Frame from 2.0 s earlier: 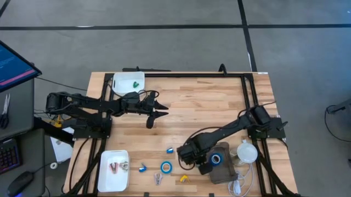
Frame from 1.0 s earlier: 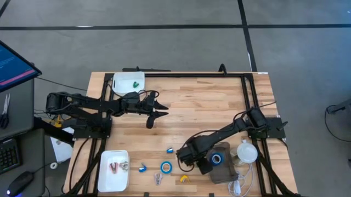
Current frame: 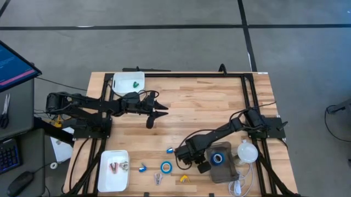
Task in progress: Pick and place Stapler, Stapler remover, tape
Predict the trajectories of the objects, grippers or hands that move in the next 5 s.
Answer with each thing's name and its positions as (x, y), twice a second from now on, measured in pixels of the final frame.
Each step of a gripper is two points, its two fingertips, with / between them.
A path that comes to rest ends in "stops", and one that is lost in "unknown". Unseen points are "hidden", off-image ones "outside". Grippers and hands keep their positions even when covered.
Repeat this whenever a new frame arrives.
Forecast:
green mini stapler: hidden hidden hidden (170, 109) (164, 99) (165, 95) (164, 96) (163, 98) (162, 101) stops
robot's left gripper: (168, 109)/(168, 113) (165, 101)/(165, 105) (150, 96)/(150, 101) (148, 97)/(148, 101) (154, 94)/(156, 98) (159, 93)/(161, 100) (160, 95)/(161, 103) (160, 96)/(160, 104) (160, 97)/(160, 106) (162, 99)/(162, 106) (164, 101)/(164, 104)
robot's right gripper: (197, 159)/(196, 158) (190, 150)/(189, 149) (183, 130)/(182, 129) (173, 108)/(172, 107) (165, 99)/(165, 98) (167, 95)/(166, 93) (165, 97)/(165, 96) (163, 102)/(163, 101) stops

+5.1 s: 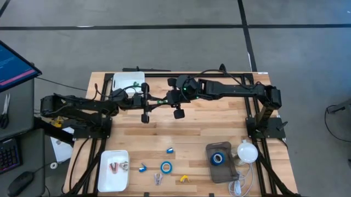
green mini stapler: (162, 101) (162, 101) (159, 92) (145, 73) hidden hidden hidden hidden hidden (140, 89) (140, 89)
robot's left gripper: (164, 101)/(164, 103) (163, 100)/(163, 102) (161, 90)/(162, 92) (148, 70)/(149, 71) (137, 74)/(138, 74) (132, 78)/(134, 79) (130, 77)/(135, 79) (133, 78)/(137, 80) (153, 96)/(153, 96) (160, 110)/(160, 110) (161, 125)/(161, 125)
robot's right gripper: (162, 103)/(161, 102) (162, 104)/(162, 100) (181, 98)/(181, 90) (196, 95)/(197, 90) (196, 94)/(196, 90) (195, 94)/(196, 90) (196, 95)/(196, 91) (196, 95)/(196, 91) (199, 100)/(200, 96) (209, 103)/(209, 100) (214, 109)/(214, 109)

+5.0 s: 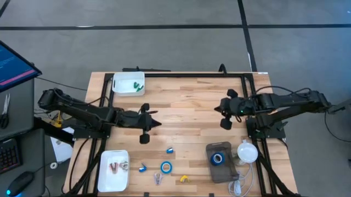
purple staple remover: (158, 179) (158, 179) (158, 179) (158, 179) (158, 179) (158, 179) (158, 179) (158, 179) (158, 177) (155, 170) (153, 162)
robot's left gripper: (161, 125)/(161, 125) (164, 142)/(164, 142) (160, 160)/(160, 160) (151, 171)/(151, 171) (152, 168)/(151, 171) (157, 176)/(153, 181) (158, 175)/(154, 180) (158, 177)/(154, 182) (157, 178)/(154, 182) (157, 178)/(156, 180) (155, 168)/(154, 170)
robot's right gripper: (214, 109)/(214, 109) (211, 109)/(211, 109) (208, 111)/(208, 111) (200, 116)/(200, 116) (200, 116)/(200, 116) (202, 113)/(202, 113) stops

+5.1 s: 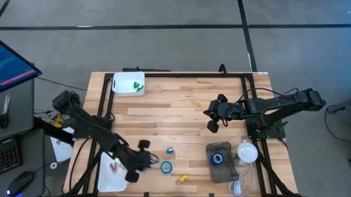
purple staple remover: (153, 160) (133, 159) (122, 163) hidden hidden hidden hidden hidden hidden hidden hidden
robot's left gripper: (151, 165)/(150, 167) (123, 164)/(123, 166) (111, 166)/(112, 167) (113, 160)/(114, 164) (117, 172)/(119, 178) (135, 182)/(135, 185) (140, 174)/(140, 174) (140, 171)/(140, 171) (141, 169)/(141, 169) (139, 171)/(139, 171) (143, 168)/(143, 172)

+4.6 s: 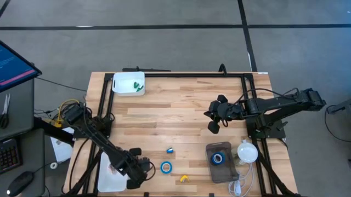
robot's left gripper: (139, 170)/(139, 171) (143, 168)/(143, 173) (143, 169)/(143, 175) (138, 171)/(139, 176) (142, 167)/(143, 172) (146, 162)/(145, 167) (147, 162)/(145, 167) (148, 164)/(146, 169) (153, 169)/(150, 174) (154, 169)/(150, 173) (151, 169)/(147, 173)

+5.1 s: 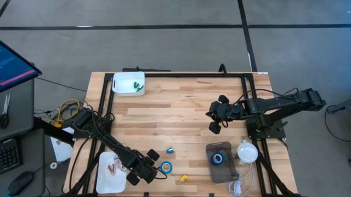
robot's left gripper: (150, 168)/(146, 172) (153, 165)/(150, 169) (146, 159)/(144, 165) (139, 155)/(137, 160) (140, 151)/(138, 157) (137, 153)/(135, 159) (138, 154)/(136, 159) (138, 155)/(137, 157) (140, 155)/(140, 155) (147, 153)/(147, 153) (149, 142)/(149, 142)

